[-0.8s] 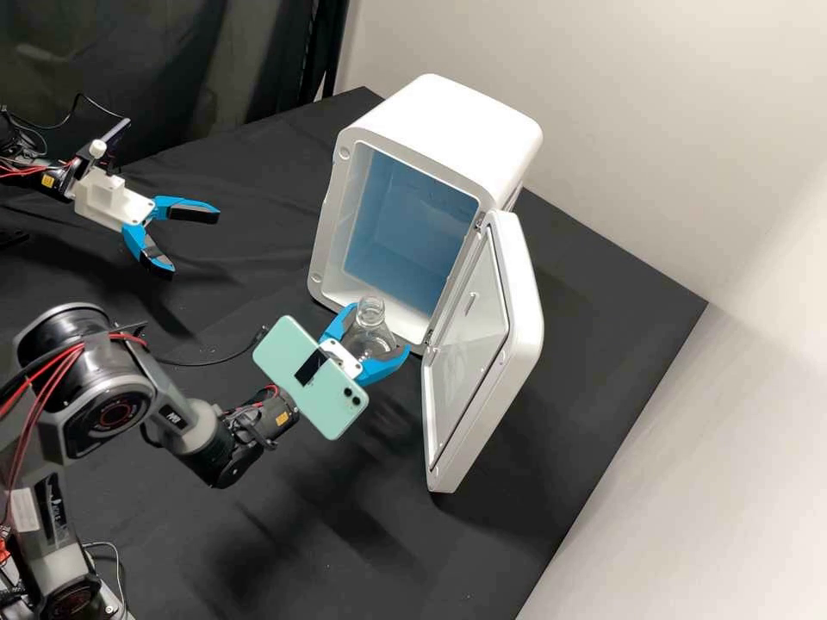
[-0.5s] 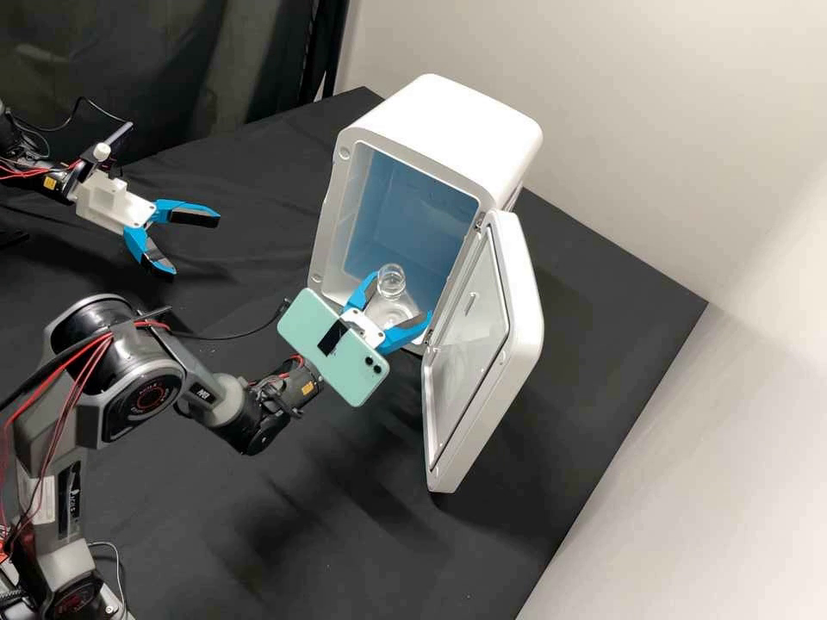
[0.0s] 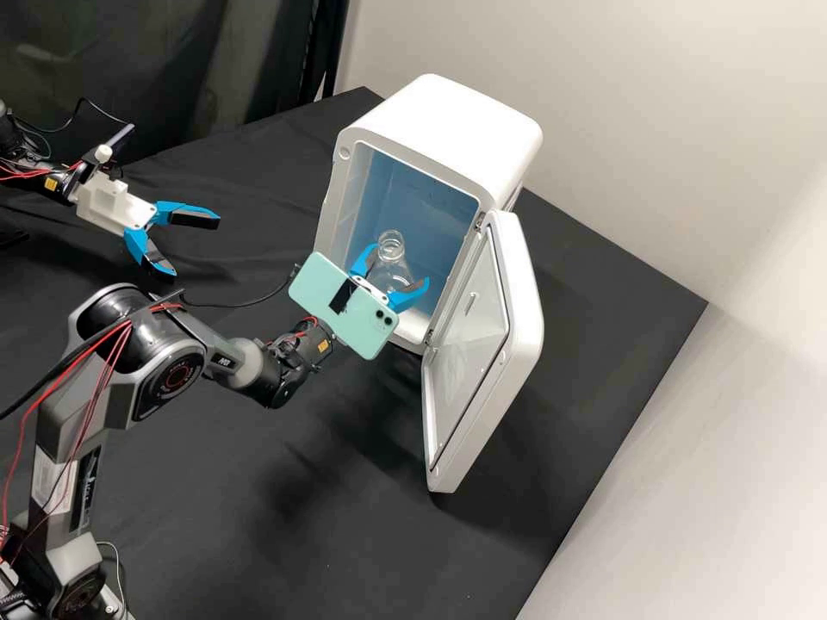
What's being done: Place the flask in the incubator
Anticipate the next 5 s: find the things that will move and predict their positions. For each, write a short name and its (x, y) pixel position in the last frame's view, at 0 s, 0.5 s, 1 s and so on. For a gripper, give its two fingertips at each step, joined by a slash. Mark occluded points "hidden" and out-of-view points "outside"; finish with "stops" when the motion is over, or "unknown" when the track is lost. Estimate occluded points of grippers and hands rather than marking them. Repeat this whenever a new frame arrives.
clear glass flask: (390, 267) (390, 262) (400, 259) (413, 259) (424, 240) (427, 231) (428, 231) (421, 237) (405, 250) (401, 259) (404, 263)
robot's left gripper: (166, 269)/(208, 218) (169, 276)/(212, 222) (166, 284)/(212, 229) (165, 289)/(213, 234) (172, 290)/(218, 236) (172, 293)/(218, 238) (173, 293)/(218, 236) (174, 292)/(219, 236) stops
robot's right gripper: (405, 291) (405, 286) (430, 284) (446, 261) (448, 256) (437, 266) (420, 280) (418, 285) (421, 289) stops

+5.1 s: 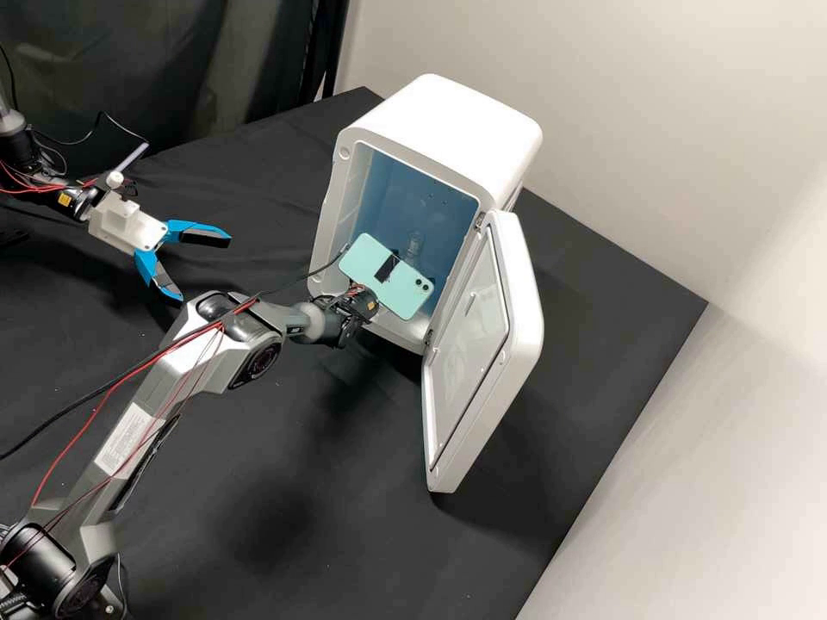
robot's right gripper: (420, 288) (421, 289) (421, 289) (422, 294) (426, 299) (427, 298) (429, 295) (428, 293) (438, 266) (425, 274) (392, 305)

